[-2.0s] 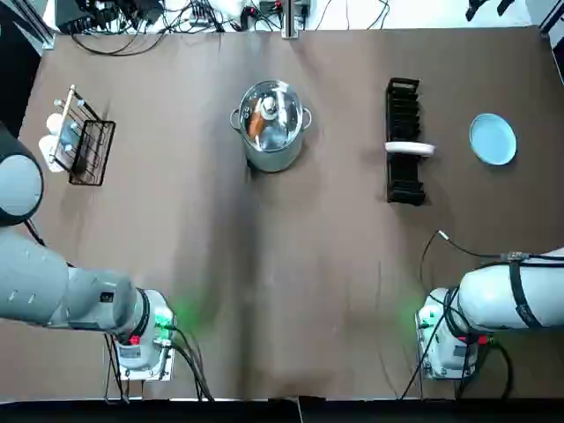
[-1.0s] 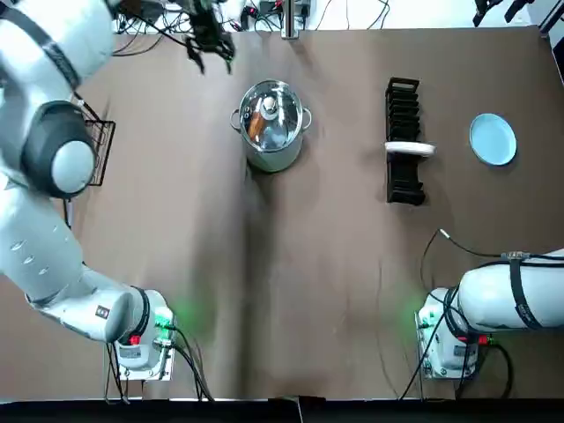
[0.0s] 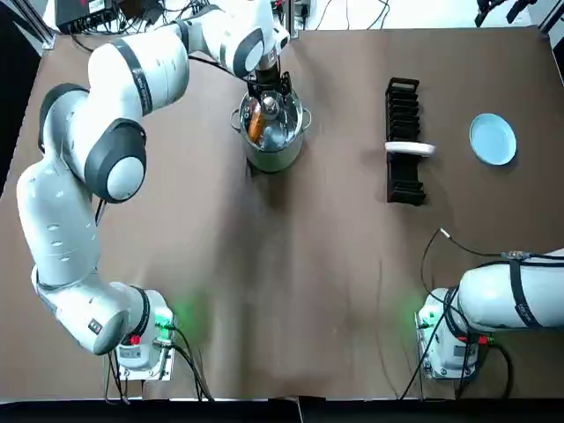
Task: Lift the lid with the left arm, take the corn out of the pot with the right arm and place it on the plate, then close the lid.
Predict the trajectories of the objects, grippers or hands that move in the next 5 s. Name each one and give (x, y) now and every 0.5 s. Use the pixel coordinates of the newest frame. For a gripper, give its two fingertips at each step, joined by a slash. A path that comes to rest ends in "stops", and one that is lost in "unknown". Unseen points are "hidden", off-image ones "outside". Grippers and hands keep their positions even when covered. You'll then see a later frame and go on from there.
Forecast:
glass pot lid: (271, 115) (271, 115) (271, 115) (271, 115) (271, 115) (270, 115) (248, 97) (222, 75) (195, 64) (175, 68) (167, 68)
left gripper: (256, 110)/(285, 108) (257, 110)/(282, 109) (258, 109)/(279, 108) (260, 109)/(278, 108) (260, 108)/(278, 108) (261, 108)/(276, 107) (239, 89)/(254, 88) (212, 67)/(227, 65) (184, 54)/(199, 53) (164, 58)/(179, 57) (156, 59)/(171, 57)
right gripper: (478, 26)/(509, 22) (481, 27)/(512, 23) (486, 29)/(516, 27) (485, 30)/(516, 27) (478, 31)/(510, 28) (470, 32)/(501, 28) (450, 27)/(481, 24) (428, 20)/(458, 20) (391, 14)/(423, 19) (367, 10)/(396, 15) (368, 16)/(394, 18)

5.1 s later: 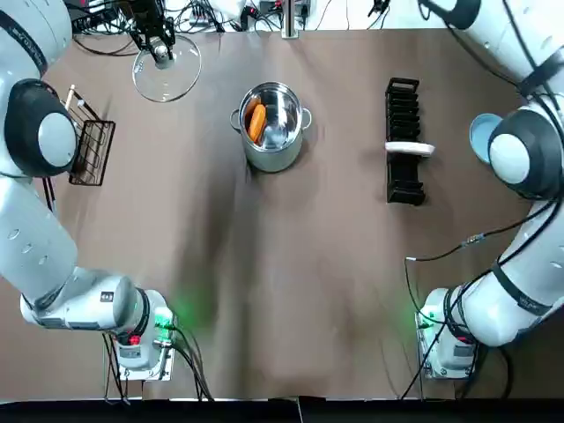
glass pot lid: (167, 68) (164, 70) (159, 72) (156, 73) stops
left gripper: (155, 59)/(170, 57) (152, 61)/(167, 59) (147, 63)/(162, 62) stops
right gripper: (368, 17)/(394, 18) (333, 42)/(352, 35) (280, 63)/(298, 50) (263, 83)/(284, 78) (255, 97)/(275, 96) (249, 111)/(270, 111) (248, 119)/(269, 120) (248, 121)/(268, 123) stops

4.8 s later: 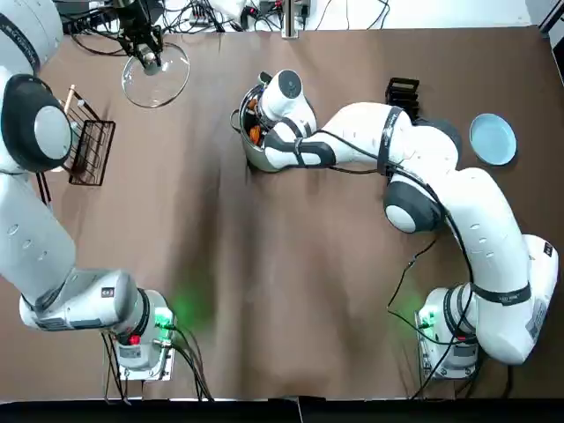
glass pot lid: (155, 75) (155, 75) (155, 75) (156, 75) (170, 74) (191, 76) (220, 82) (248, 88) (265, 99) (271, 108) (269, 115)
orange corn cob: (256, 124) (256, 121) (259, 113) (272, 99) (307, 69) (349, 52) (395, 52) (441, 53) (478, 72) (489, 94) (490, 116)
left gripper: (144, 66)/(159, 64) (144, 66)/(159, 64) (144, 66)/(159, 64) (145, 66)/(160, 64) (158, 65)/(173, 63) (180, 67)/(195, 66) (209, 74)/(224, 72) (237, 80)/(252, 78) (256, 92)/(271, 90) (261, 101)/(276, 99) (260, 108)/(275, 106)
right gripper: (249, 123)/(264, 124) (249, 118)/(264, 119) (252, 108)/(267, 110) (265, 92)/(280, 94) (299, 62)/(316, 64) (342, 46)/(359, 48) (389, 50)/(405, 49) (436, 54)/(452, 51) (473, 74)/(488, 70) (484, 96)/(498, 91) (485, 119)/(498, 113)

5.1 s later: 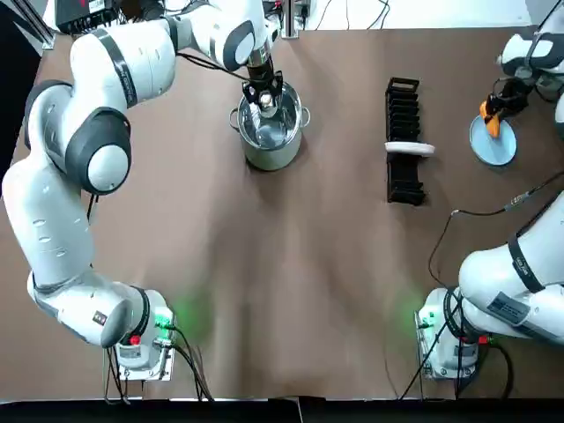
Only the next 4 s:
orange corn cob: (490, 119) (497, 132) (496, 134) stops
left gripper: (260, 108)/(275, 107) (260, 108)/(276, 107) (256, 105)/(277, 103) (251, 102)/(279, 100) (224, 86)/(254, 85) (177, 58)/(207, 60) (136, 35)/(167, 39) (107, 26)/(140, 27) (94, 22)/(126, 22)
right gripper: (485, 122)/(498, 116) (492, 134)/(505, 130) (492, 127)/(509, 125) (491, 118)/(512, 118) (488, 93)/(513, 93) (485, 53)/(514, 51) (485, 18)/(517, 14) (476, 23)/(512, 20) (471, 27)/(506, 25)

